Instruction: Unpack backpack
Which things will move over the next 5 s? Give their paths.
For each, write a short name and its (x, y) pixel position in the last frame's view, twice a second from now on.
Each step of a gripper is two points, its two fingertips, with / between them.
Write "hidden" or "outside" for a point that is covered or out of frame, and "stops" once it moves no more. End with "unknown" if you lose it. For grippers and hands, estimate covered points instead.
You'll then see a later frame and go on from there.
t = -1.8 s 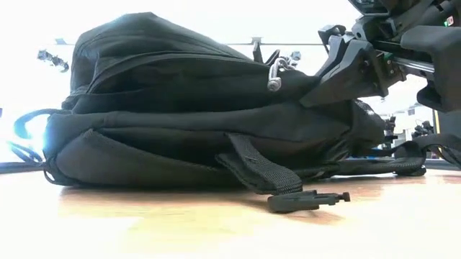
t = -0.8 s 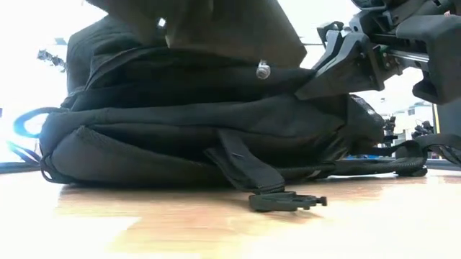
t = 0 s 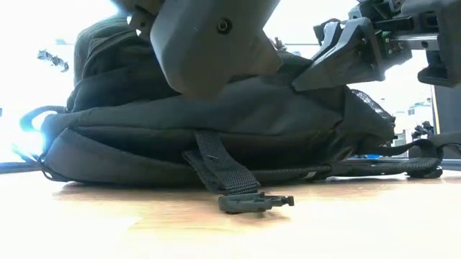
black backpack: (200, 109) (200, 109) (203, 113) (207, 118) (212, 121) (218, 125) (216, 124) (212, 121) (213, 111) (219, 100) (234, 92)
robot's left gripper: (249, 47)/(274, 65) (254, 52)/(267, 61) (264, 64)/(265, 64) (256, 33)/(256, 33) (209, 42)/(209, 42) (106, 68)/(106, 68) (116, 73)/(116, 73) outside outside outside outside
robot's right gripper: (292, 81)/(292, 81) (292, 80)/(292, 80) (293, 83)/(293, 83) (302, 105)/(302, 105) (309, 117)/(309, 117) (325, 143)/(325, 143) (325, 78)/(316, 72) (282, 5)/(267, 7) (236, 36)/(231, 29) (234, 42)/(229, 36) (264, 24)/(263, 24)

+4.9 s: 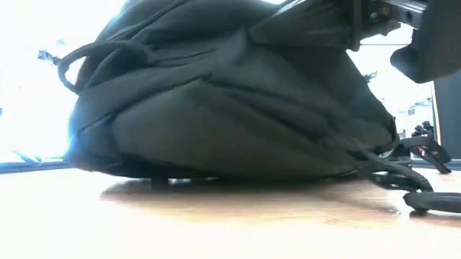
black backpack: (228, 91) (258, 97) (289, 104) (300, 108) (299, 112) (303, 122) (313, 122) (323, 112) (288, 121) (303, 114) (314, 110)
robot's left gripper: outside outside (124, 4)/(124, 4) (148, 17)/(148, 17) (194, 20)/(194, 20) (196, 16)/(196, 16) (180, 27)/(180, 27) (127, 83)/(127, 83) (138, 92)/(138, 92) (144, 70)/(144, 70) outside
robot's right gripper: (248, 31)/(247, 30) outside (388, 76)/(388, 76) (399, 2)/(376, 2) outside (228, 98)/(228, 85) (271, 86)/(271, 86) outside outside (401, 149)/(401, 149) (353, 96)/(353, 96)

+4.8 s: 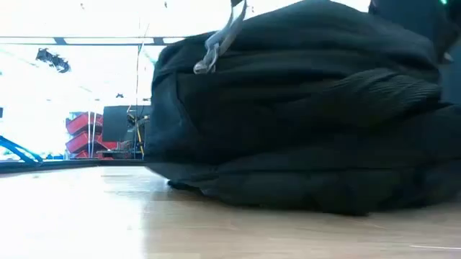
black backpack: (317, 112) (309, 109) (306, 105) (298, 98) (305, 90) (320, 87) (326, 87) (316, 93) (287, 106) (263, 123) (248, 131)
robot's left gripper: outside outside outside outside outside outside (123, 57)/(123, 57) (84, 80)/(84, 80) outside outside (176, 11)/(176, 11)
robot's right gripper: (356, 134)/(356, 134) (385, 8)/(383, 9) outside (374, 57)/(342, 40) (337, 37)/(336, 36) (421, 16)/(421, 16) (433, 11)/(433, 11) (433, 22)/(433, 22) (343, 66)/(343, 66) (267, 72)/(267, 72) (285, 87)/(272, 92)

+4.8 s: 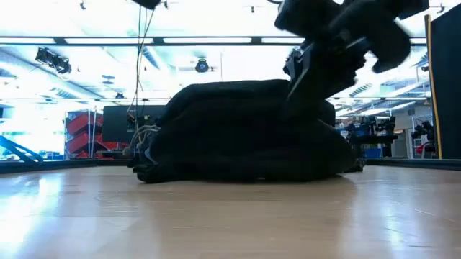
robot's left gripper: (160, 5)/(160, 5) outside outside outside outside outside outside (154, 15)/(154, 15) (130, 27)/(130, 27) (135, 53)/(135, 53) (143, 77)/(143, 77)
robot's right gripper: (279, 114)/(276, 114) (308, 5)/(268, 34) outside outside outside outside outside outside outside (371, 20)/(371, 20) (356, 55)/(356, 55)

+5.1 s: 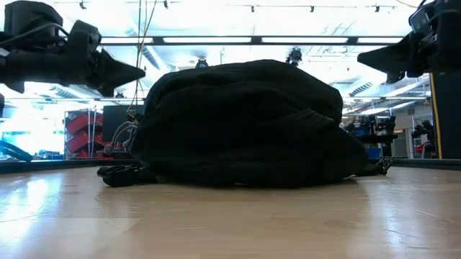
robot's left gripper: (144, 73)/(144, 73) (140, 51)/(140, 51) (120, 47)/(120, 47) (125, 45)/(125, 45) (128, 61)/(128, 61) stops

